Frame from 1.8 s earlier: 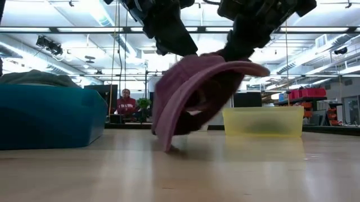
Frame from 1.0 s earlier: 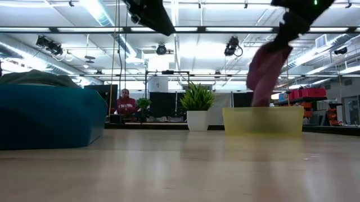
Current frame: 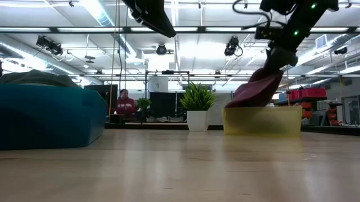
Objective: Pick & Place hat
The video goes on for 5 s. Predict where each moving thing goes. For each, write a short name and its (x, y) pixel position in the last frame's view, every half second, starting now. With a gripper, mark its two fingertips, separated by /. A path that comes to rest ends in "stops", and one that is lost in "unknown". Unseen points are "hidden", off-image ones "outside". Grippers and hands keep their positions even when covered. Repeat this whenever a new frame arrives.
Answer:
maroon baseball cap: (254, 98) (258, 105) (259, 110) (253, 111) (257, 116) (261, 115) (265, 114) stops
translucent yellow plastic bin: (262, 121) (256, 121) (252, 121) (253, 121) (256, 122) (262, 122) (269, 122) stops
robot's left gripper: (172, 35)/(175, 34) (172, 35)/(175, 34) (172, 36)/(175, 34) (171, 36)/(176, 33) (170, 37)/(176, 33) (155, 5)/outside outside (106, 45)/(105, 37) (103, 37)/(102, 29) (93, 28)/(93, 20) (95, 43)/(95, 36)
robot's right gripper: (261, 77)/(261, 77) (264, 95)/(264, 93) (268, 96)/(266, 91) (252, 92)/(250, 88) (260, 115)/(259, 112) (259, 77)/(258, 75) (255, 6)/(252, 12) (267, 19)/(263, 24) (276, 28)/(272, 32) (280, 43)/(277, 46) (275, 56)/(273, 60)

